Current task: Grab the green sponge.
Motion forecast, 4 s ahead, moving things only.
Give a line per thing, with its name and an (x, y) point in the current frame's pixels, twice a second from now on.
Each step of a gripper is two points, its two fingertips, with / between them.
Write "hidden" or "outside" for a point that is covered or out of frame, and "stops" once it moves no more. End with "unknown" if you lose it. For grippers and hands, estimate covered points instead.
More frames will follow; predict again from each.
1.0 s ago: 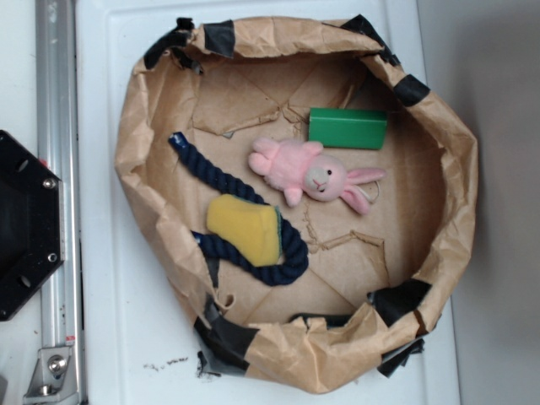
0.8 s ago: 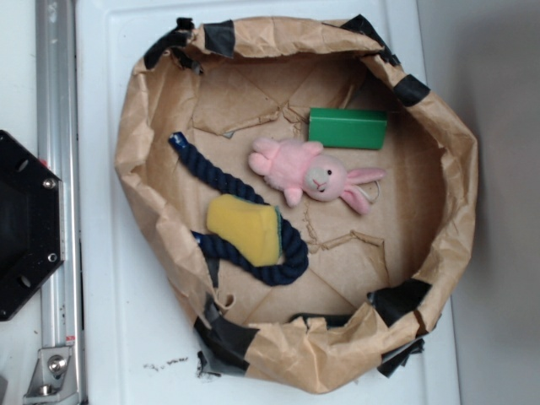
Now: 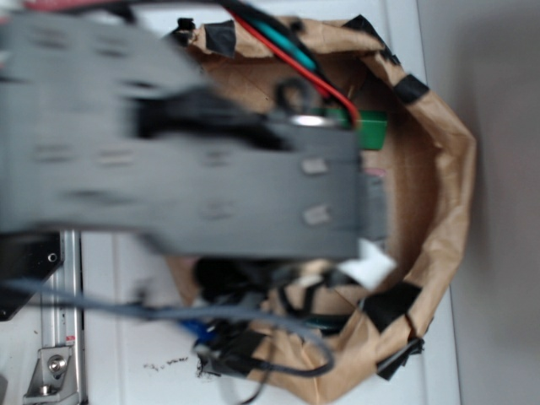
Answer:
yellow and green sponge: hidden (246, 228) (246, 228) (246, 228) (246, 228) (244, 230) (241, 236) (262, 206) (294, 155)
pink plush bunny: (310, 173) (310, 173) (310, 173) (310, 173) (310, 173) (306, 176) (303, 183) (305, 182) (310, 181)
black robot gripper: (257, 186)/(221, 257) (281, 157)/(238, 226) (272, 97)/(228, 169) (286, 108)/(244, 181) (285, 162)/(245, 230) (270, 186)/(235, 248) (256, 211)/(234, 251) (277, 182)/(254, 223) (310, 129)/(284, 175)

